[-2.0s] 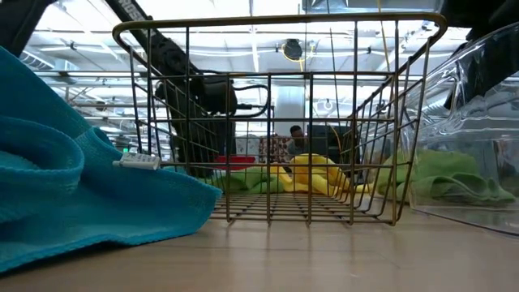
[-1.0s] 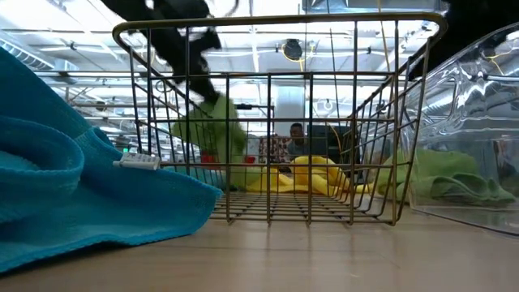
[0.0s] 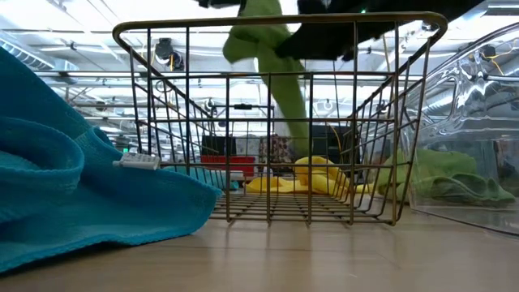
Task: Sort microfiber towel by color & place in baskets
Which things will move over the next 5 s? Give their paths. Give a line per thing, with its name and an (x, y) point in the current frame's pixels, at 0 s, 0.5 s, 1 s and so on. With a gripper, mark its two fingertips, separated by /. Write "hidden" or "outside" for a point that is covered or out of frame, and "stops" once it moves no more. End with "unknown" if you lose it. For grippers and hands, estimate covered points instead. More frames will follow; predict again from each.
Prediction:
green microfiber towel: (274, 57) (268, 49) (280, 57) (285, 53) (289, 47) (291, 42) (287, 41) (289, 46) (293, 42) (299, 31) (305, 32)
robot's left gripper: outside outside (273, 51)/(273, 51) (274, 54)/(277, 55) (272, 48)/(281, 50) (289, 32)/(291, 29) (289, 31)/(289, 31) (285, 43)/(285, 43) (288, 34)/(288, 34) (294, 13)/(294, 13) outside
robot's right gripper: (281, 57)/(293, 60) (270, 76)/(272, 76) (276, 53)/(276, 53) (276, 54)/(276, 54) (275, 48)/(276, 48) (274, 34)/(274, 35) (278, 42)/(278, 43) (320, 37)/(320, 51) (347, 10)/(340, 41) outside/(314, 13) (285, 18)/(288, 30)

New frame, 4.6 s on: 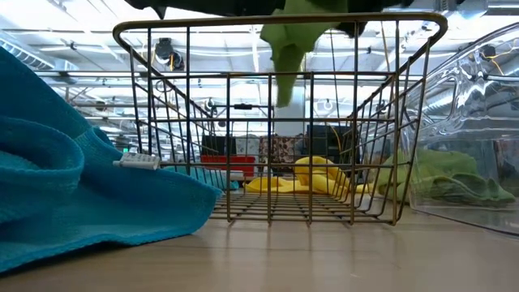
green microfiber towel: (300, 28) (306, 33) (312, 37) (354, 61) (419, 99) (461, 127) (470, 140) (474, 148) stops
robot's left gripper: (295, 9)/(295, 9) outside (290, 26)/(289, 16) (269, 66)/(267, 53) (236, 81)/(238, 75) (233, 84)/(236, 78) (232, 86)/(235, 79) stops
robot's right gripper: (306, 1)/(306, 24) (286, 21)/(288, 29) (299, 38)/(299, 39) (343, 35)/(343, 36) (423, 97)/(423, 97) (475, 133)/(476, 132) (487, 142)/(495, 138) (500, 109)/(510, 108) (499, 157)/(500, 157) (517, 123)/(517, 123) (488, 119)/(495, 117)

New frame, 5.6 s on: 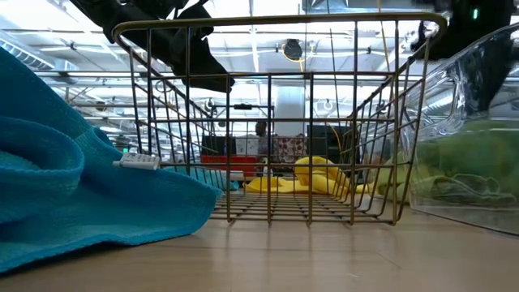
wire basket: (277, 122) (277, 122) (277, 122) (253, 117) (229, 112) (219, 109) (218, 108) (214, 102) (207, 97) (201, 109) (199, 118)
robot's left gripper: (230, 89)/(232, 84) (230, 90)/(232, 84) (229, 92)/(231, 85) (194, 123)/(195, 113) (163, 121)/(159, 110) (164, 105)/(157, 91) (213, 59)/(210, 38) (247, 56)/(250, 39) (260, 31)/(261, 8) (250, 54)/(251, 33) (244, 64)/(244, 44)
robot's right gripper: (466, 115)/(476, 113) (466, 170)/(468, 170) (444, 113)/(450, 113) (390, 79)/(395, 81) (369, 46)/(373, 50) (359, 46)/(363, 51) (302, 61)/(304, 64) (307, 81)/(307, 81) (319, 115)/(319, 115) (319, 128)/(319, 128) (323, 123)/(323, 123)

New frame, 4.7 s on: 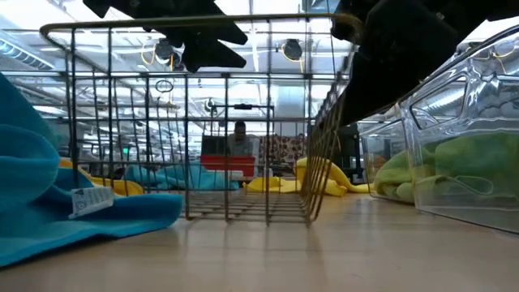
wire basket: (200, 118) (198, 118) (214, 117) (245, 120) (247, 122) (242, 122) (241, 122) (240, 122) stops
yellow microfiber towel: (94, 181) (94, 181) (94, 181) (94, 181) (94, 181) (99, 181) (111, 173) (141, 129) (170, 85) (194, 57) (210, 55)
robot's left gripper: (245, 63)/(246, 43) (227, 67)/(224, 48) (143, 109)/(130, 94) (167, 105)/(159, 96) (110, 129)/(95, 120) (58, 179)/(22, 183) (71, 195)/(70, 196) (129, 114)/(128, 114) (176, 45)/(177, 44) (209, 24)/(209, 24) (232, 5)/(232, 4)
robot's right gripper: (321, 130)/(321, 130) (328, 105)/(328, 105) (358, 114)/(358, 114) (356, 107)/(356, 107) (371, 61)/(371, 61) (358, 59)/(358, 59) (346, 59)/(346, 59) (331, 37)/(331, 37) (319, 25)/(319, 25) (285, 11)/(289, 19) (247, 2)/(264, 25)

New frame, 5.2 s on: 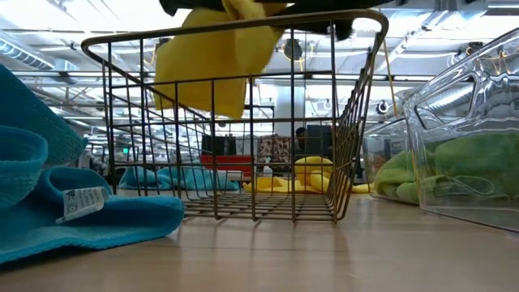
yellow microfiber towel: (216, 54) (233, 54) (261, 57) (283, 48) (308, 46) (322, 25) (323, 7) (324, 6) (322, 8) (315, 13) (314, 22)
robot's left gripper: (230, 9)/(230, 8) (235, 18)/(235, 17) (261, 12)/(263, 10) (269, 10)/(271, 5) (250, 45)/(253, 43) (265, 1)/(265, 2) outside outside outside outside outside
robot's right gripper: (256, 7)/(271, 27) outside/(293, 19) (257, 18)/(269, 35) (274, 48)/(275, 48) (308, 27)/(308, 27) (309, 17)/(309, 17) outside outside outside outside/(290, 21) (287, 16)/(287, 20)

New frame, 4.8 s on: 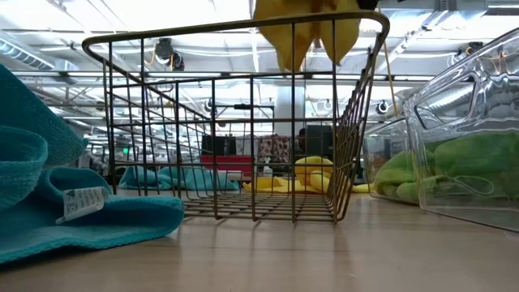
wire basket: (237, 122) (237, 122) (237, 122) (237, 122) (237, 122) (237, 122) (241, 122) (241, 122) (248, 123) (255, 124) (259, 124)
yellow microfiber towel: (308, 18) (323, 28) (307, 61) (275, 91) (278, 116) (278, 132) (264, 161) (264, 161) (266, 162) stops
robot's left gripper: outside outside (285, 1)/(290, 3) outside (195, 67)/(183, 62) (156, 59)/(132, 49) (166, 66)/(145, 56) (167, 15)/outside (157, 63)/(138, 49) (183, 76)/(165, 66) (175, 68)/(149, 57)
robot's right gripper: (286, 0)/(286, 23) (301, 27)/(301, 27) (292, 75)/(292, 75) (260, 107)/(260, 108) (270, 131)/(271, 132) (272, 133)/(275, 138) (286, 115)/(288, 123) (316, 103)/(314, 98) (320, 137)/(320, 135) (318, 163)/(316, 159) (322, 176)/(321, 174)

